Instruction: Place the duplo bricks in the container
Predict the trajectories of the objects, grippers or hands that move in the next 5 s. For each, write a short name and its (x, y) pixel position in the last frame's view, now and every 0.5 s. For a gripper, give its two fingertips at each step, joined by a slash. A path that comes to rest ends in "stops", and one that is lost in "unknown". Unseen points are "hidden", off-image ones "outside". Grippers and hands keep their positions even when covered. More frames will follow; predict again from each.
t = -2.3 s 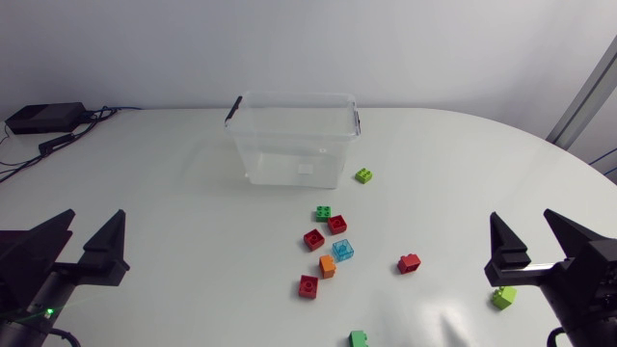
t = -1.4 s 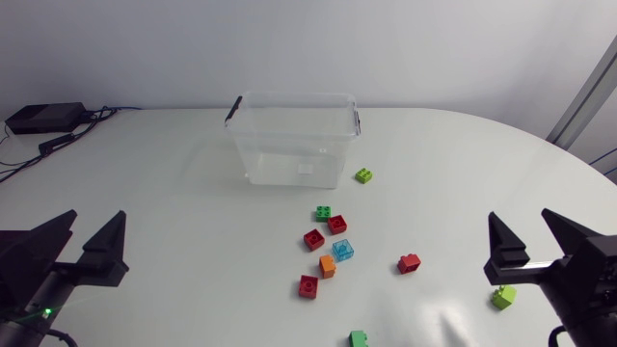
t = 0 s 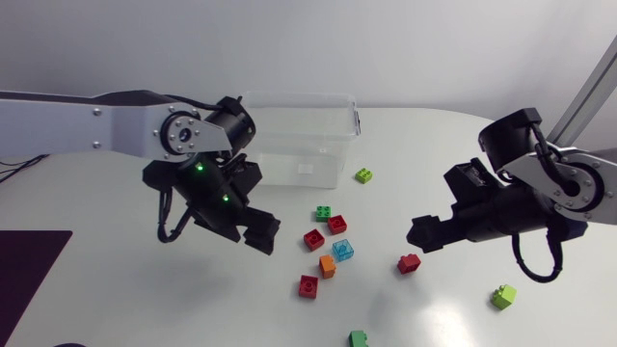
red duplo brick: (308, 286) (308, 286) (307, 285) (305, 282) (301, 274) (288, 218) (278, 147) (274, 115) (282, 131) (290, 155) (290, 155)
red duplo brick: (409, 263) (409, 263) (409, 263) (409, 263) (409, 263) (409, 263) (411, 262) (410, 229) (395, 177) (372, 137) (349, 105)
robot's left gripper: (236, 247)/(270, 262) (274, 273)/(308, 293) (284, 287)/(319, 307) (286, 281)/(311, 294) (297, 280)/(310, 287) (283, 223)/(298, 228) (275, 142)/(289, 144) (272, 109)/(284, 109) (256, 112)/(288, 114) (249, 112)/(289, 116) (233, 150)/(274, 159)
robot's right gripper: (406, 242)/(444, 233) (391, 253)/(427, 246) (388, 256)/(424, 249) (385, 258)/(421, 249) (391, 264)/(430, 253) (396, 267)/(427, 258) (400, 260)/(414, 257) (404, 234)/(418, 230) (389, 176)/(403, 173) (364, 135)/(377, 132) (341, 103)/(354, 102)

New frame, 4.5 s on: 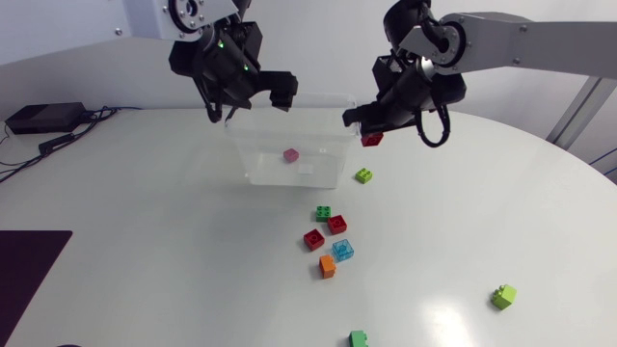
red duplo brick: (372, 137) (349, 105) (309, 158) (308, 155) hidden hidden hidden hidden hidden hidden (308, 154)
robot's left gripper: (249, 112)/(289, 116) (233, 150)/(274, 159) (264, 198)/(301, 221) (289, 240)/(315, 271) (302, 223)/(325, 250) (302, 231)/(322, 255) (304, 243)/(312, 252) (304, 223)/(313, 232) (292, 185)/(301, 193) (276, 78)/(288, 82) (282, 87)/(293, 90)
robot's right gripper: (364, 135)/(377, 132) (341, 103)/(354, 102) (313, 114)/(345, 108) (356, 137)/(398, 128) (406, 217)/(446, 207) (422, 243)/(461, 234) (427, 249)/(466, 240) (456, 253)/(498, 252) (449, 250)/(493, 247) (474, 270)/(521, 271) (486, 289)/(536, 293)

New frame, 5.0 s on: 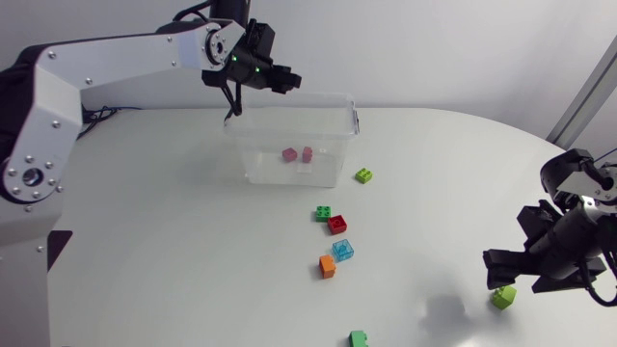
lime green duplo brick: (503, 297) (503, 297) (503, 297) (500, 297) (491, 275) (452, 211) (397, 138) (356, 114) (337, 146) (326, 165) (326, 165)
robot's left gripper: (282, 87)/(293, 90) (280, 99)/(289, 102) (274, 102)/(298, 108) (256, 74)/(290, 80) (234, 89)/(272, 98) (243, 159)/(277, 180) (271, 221)/(298, 253) (289, 245)/(313, 282) (295, 251)/(317, 290) (306, 252)/(325, 290) (319, 251)/(334, 287)
robot's right gripper: (486, 289)/(536, 293) (482, 295)/(528, 299) (482, 295)/(527, 299) (482, 291)/(512, 293) (491, 283)/(502, 284) (452, 190)/(463, 190) (393, 126)/(403, 126) (349, 99)/(359, 98) (332, 107)/(367, 105) (383, 139)/(426, 137) (395, 201)/(437, 195)

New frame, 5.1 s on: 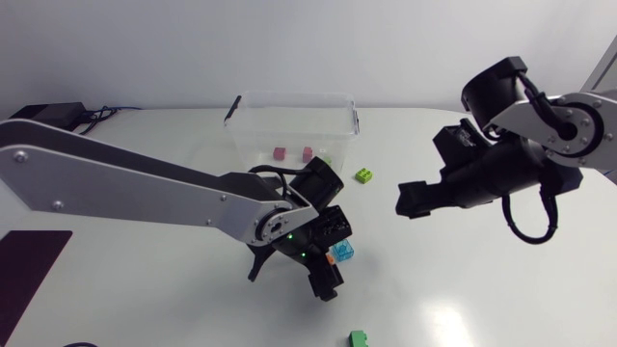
orange duplo brick: (328, 263) (331, 266) (327, 236) (324, 152) (323, 81) (306, 58) (302, 98) (298, 139) (296, 155) stops
lime green duplo brick: hidden hidden hidden hidden hidden hidden hidden (410, 200) (383, 164) (348, 117) (332, 108)
robot's left gripper: (319, 253)/(333, 286) (323, 265)/(328, 278) (319, 247)/(325, 260) (314, 152)/(324, 162) (312, 79)/(324, 87) (296, 57)/(308, 62) (285, 79)/(297, 83) (272, 99)/(297, 108) (262, 84)/(300, 97) (248, 125)/(287, 146) (270, 181)/(305, 217)
robot's right gripper: (395, 214)/(436, 207) (412, 280)/(449, 260) (420, 331)/(452, 303) outside/(463, 327) outside/(460, 343) outside outside/(448, 337) (412, 244)/(425, 237) (373, 164)/(387, 161) (340, 116)/(354, 114) (325, 106)/(338, 104)

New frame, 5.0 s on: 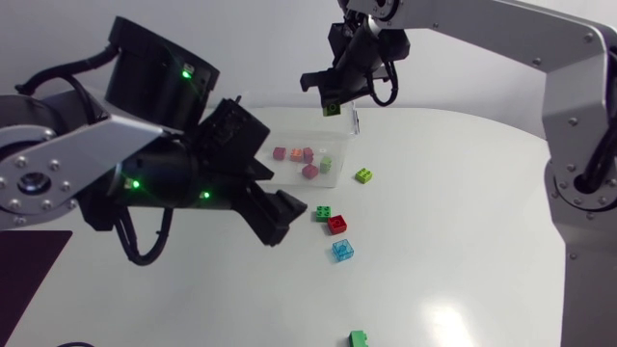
lime green duplo brick: (332, 108) (325, 138) (318, 168) (316, 173) stops
green duplo brick: (359, 340) (359, 340) (359, 340) hidden hidden hidden hidden hidden hidden (278, 102) hidden
robot's left gripper: (270, 181)/(305, 217) (307, 231)/(333, 278) (331, 286)/(346, 336) (344, 314)/outside (349, 326)/outside (350, 337)/outside (350, 338)/outside (320, 206)/(329, 220) (288, 124)/(300, 131) (269, 95)/(281, 98) (269, 104)/(288, 108)
robot's right gripper: (325, 106)/(338, 104) (322, 103)/(355, 100) (398, 98)/(437, 100) (422, 138)/(460, 140) (424, 169)/(460, 170) (422, 189)/(456, 191) (410, 195)/(443, 195) (356, 236)/(389, 225) (327, 249)/(360, 234) (332, 256)/(354, 246) (347, 249)/(359, 243)

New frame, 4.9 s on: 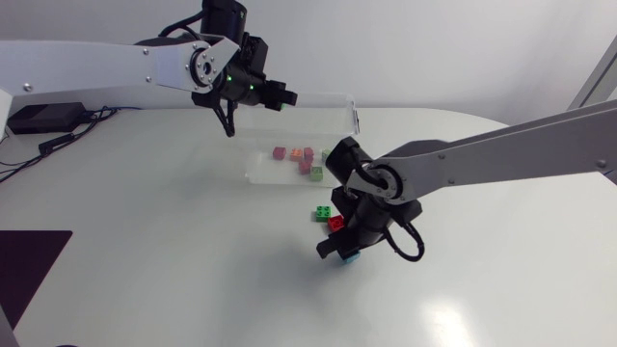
translucent blue duplo brick: (349, 254) (345, 194) (342, 134) hidden hidden hidden hidden hidden hidden (291, 176) (291, 176)
robot's left gripper: (271, 101)/(284, 105) (262, 101)/(292, 109) (244, 104)/(280, 115) (257, 157)/(289, 177) (288, 173)/(315, 201) (302, 208)/(318, 238) (314, 206)/(326, 235) (335, 209)/(346, 237) (334, 215)/(345, 241) (337, 221)/(347, 242) (338, 227)/(344, 238)
robot's right gripper: (343, 256)/(355, 251) (358, 193)/(371, 190) (343, 121)/(356, 120) (323, 115)/(340, 113) (335, 101)/(371, 99) (387, 132)/(422, 129) (400, 162)/(433, 158) (413, 173)/(445, 170) (421, 173)/(452, 170) (421, 174)/(453, 171) (399, 180)/(427, 176)

